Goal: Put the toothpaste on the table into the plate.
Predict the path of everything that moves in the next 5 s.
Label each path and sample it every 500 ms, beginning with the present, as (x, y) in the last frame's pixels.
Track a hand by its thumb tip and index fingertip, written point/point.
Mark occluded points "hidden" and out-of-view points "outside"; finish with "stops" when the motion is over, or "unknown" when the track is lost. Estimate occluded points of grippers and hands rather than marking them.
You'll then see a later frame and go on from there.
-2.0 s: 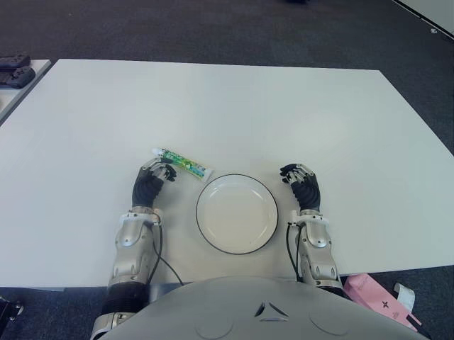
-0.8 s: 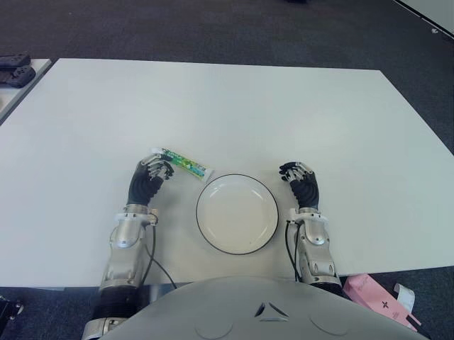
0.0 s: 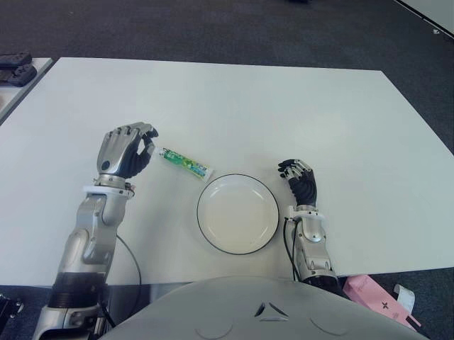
left robot hand: (151, 144)/(157, 134) (156, 127)/(154, 108) (160, 126)/(158, 102) (169, 144)/(173, 123) (174, 157)/(183, 138) (177, 168)/(189, 150) (177, 180)/(190, 160) (177, 188)/(192, 167) (177, 189)/(192, 168) (180, 180)/(194, 161) (183, 171)/(194, 155)

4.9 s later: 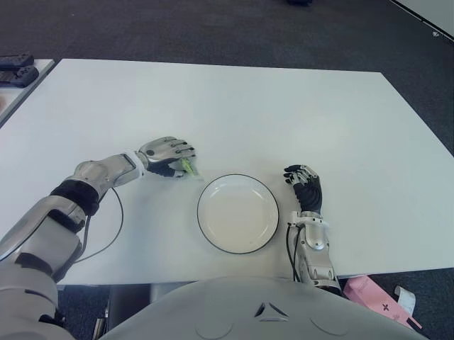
green toothpaste tube: (180, 159) (178, 155) (175, 151) (172, 148) (169, 149) (167, 145) (167, 131) (178, 114) (202, 113) (220, 131) (231, 152)
left robot hand: (183, 173)/(195, 156) (181, 165)/(192, 152) (179, 157)/(189, 147) (175, 152)/(182, 145) (172, 153)/(180, 145) (171, 150)/(178, 141) (172, 136)/(176, 125) (185, 121)/(188, 105) (208, 122)/(215, 105) (226, 140)/(237, 126) (232, 159)/(244, 149)

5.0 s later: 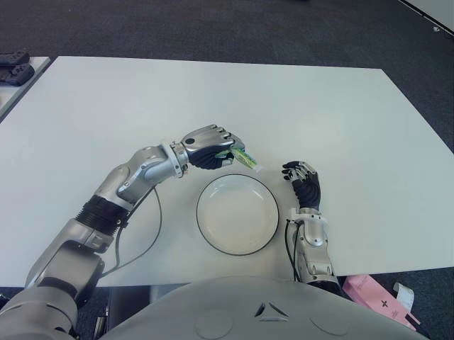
green toothpaste tube: (231, 152) (228, 164) (225, 176) (222, 185) (218, 190) (217, 209) (218, 221) stops
left robot hand: (232, 159)/(244, 149) (230, 170)/(241, 160) (228, 181)/(239, 172) (225, 192)/(237, 181) (222, 197)/(237, 176) (220, 205)/(240, 166) (221, 210)/(242, 163) (219, 205)/(239, 159) (212, 185)/(221, 140) (188, 151)/(183, 117) (170, 125)/(154, 101)

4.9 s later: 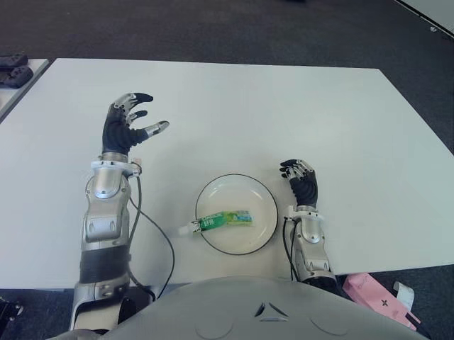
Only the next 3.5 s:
left robot hand: (169, 123)/(152, 98) (175, 133)/(162, 113) (182, 142)/(172, 127) (188, 152)/(182, 141) (194, 165)/(190, 157) (198, 174)/(192, 164) (198, 182)/(191, 172) (184, 180)/(185, 174)
right robot hand: (290, 168)/(280, 164) (293, 167)/(283, 163) (295, 166)/(285, 161) (297, 165)/(287, 160) (299, 169)/(289, 164) (300, 171)/(289, 165) (298, 176)/(286, 172) (295, 176)/(284, 172)

